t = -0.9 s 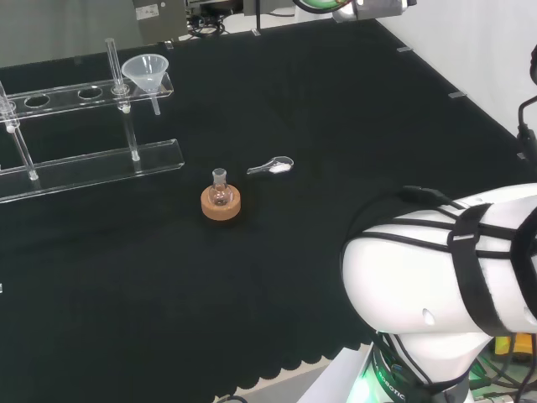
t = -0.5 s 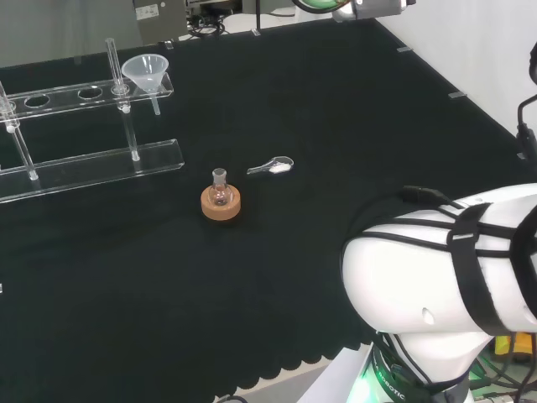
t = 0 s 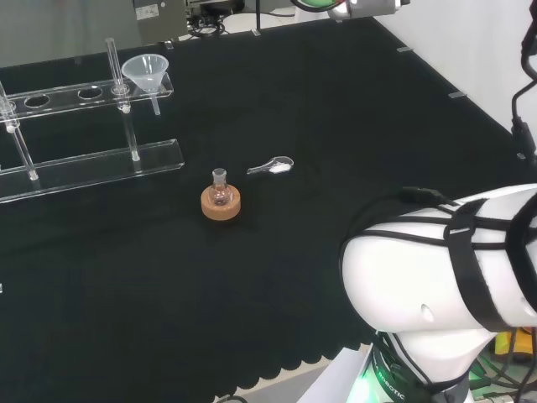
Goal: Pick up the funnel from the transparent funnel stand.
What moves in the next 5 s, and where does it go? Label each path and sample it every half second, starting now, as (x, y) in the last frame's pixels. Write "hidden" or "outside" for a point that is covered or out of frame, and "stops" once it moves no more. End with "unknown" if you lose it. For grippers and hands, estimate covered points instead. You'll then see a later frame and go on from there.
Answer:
robot's hand: outside outside outside outside outside (159, 22) (146, 39) (140, 48) (134, 56) (129, 64) (127, 69)

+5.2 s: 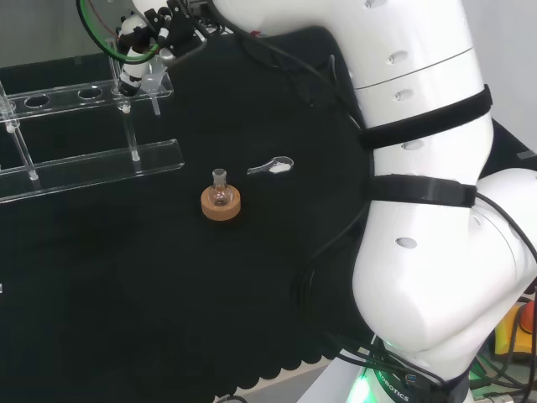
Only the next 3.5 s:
translucent plastic funnel: (147, 76) (147, 76) (147, 76) (147, 76) (147, 77) (147, 78) (146, 69) (142, 48)
robot's hand: (128, 67) (131, 65) (132, 69) (134, 71) (141, 74) (152, 74) (144, 69) (142, 45)

